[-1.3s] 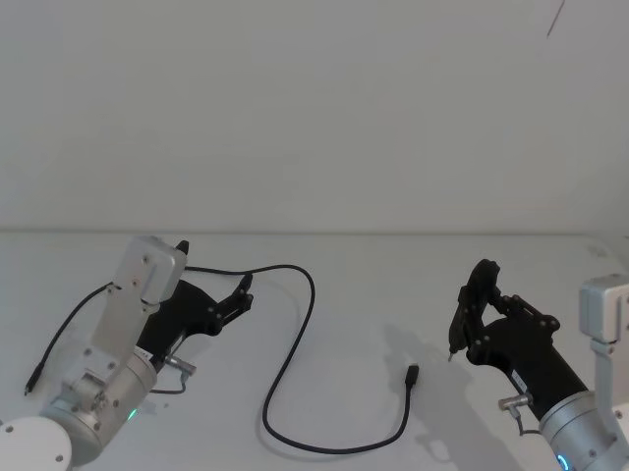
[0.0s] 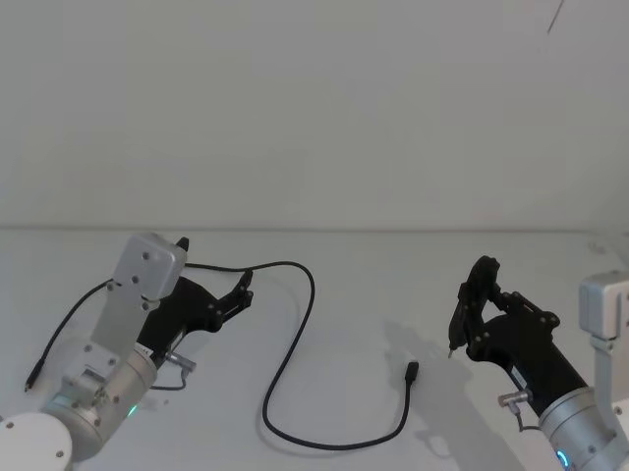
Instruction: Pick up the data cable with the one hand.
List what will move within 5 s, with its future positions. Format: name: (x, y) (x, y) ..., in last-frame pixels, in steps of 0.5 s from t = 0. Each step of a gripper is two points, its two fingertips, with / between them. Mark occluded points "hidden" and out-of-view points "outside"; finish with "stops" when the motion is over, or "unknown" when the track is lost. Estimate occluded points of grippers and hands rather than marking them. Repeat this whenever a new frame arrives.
black electric screwdriver: (472, 303) (472, 301) (472, 301) (472, 303) (472, 304) (472, 305) (472, 306) (472, 306) (472, 306) (475, 299) (481, 281)
robot's left gripper: (189, 240)/(251, 274) (211, 244)/(269, 283) (248, 264)/(298, 313) (288, 306)/(325, 367) (313, 351)/(339, 420) (326, 379)/(348, 449) (339, 392)/(360, 461) (348, 407)/(361, 451) (350, 423)/(354, 436) (351, 427)/(352, 432) (344, 427)/(345, 433)
robot's right gripper: (467, 287)/(486, 282) (467, 287)/(486, 282) (467, 287)/(486, 282) (467, 287)/(486, 282) (467, 287)/(486, 282) (467, 287)/(486, 282) (467, 287)/(486, 282) (467, 287)/(486, 282) (467, 287)/(486, 282) (469, 283)/(488, 278) (478, 257)/(496, 251)

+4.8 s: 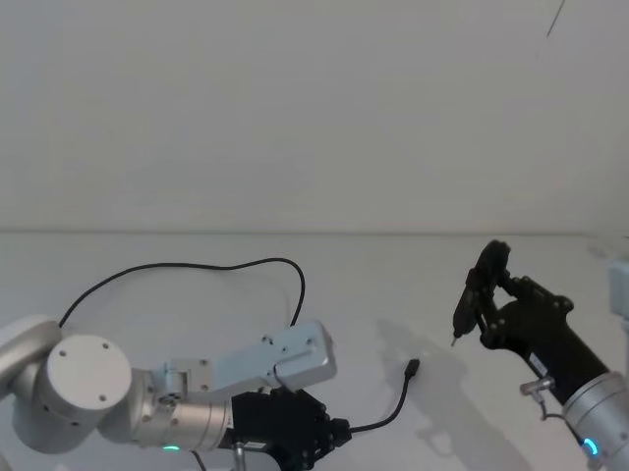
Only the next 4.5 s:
black data cable: (241, 342) (238, 335) (239, 327) stops
black electric screwdriver: (480, 288) (483, 269) (480, 250) (474, 247) (467, 247) (459, 247) stops
robot's left gripper: (350, 429)/(351, 435) (335, 415)/(336, 421) (336, 397)/(336, 403) (339, 393)/(340, 399) stops
robot's right gripper: (475, 269)/(493, 264) (479, 246)/(497, 240) (478, 231)/(495, 224) (462, 217)/(479, 209) (449, 224)/(466, 216) (451, 234)/(467, 225) (455, 234)/(472, 225) stops

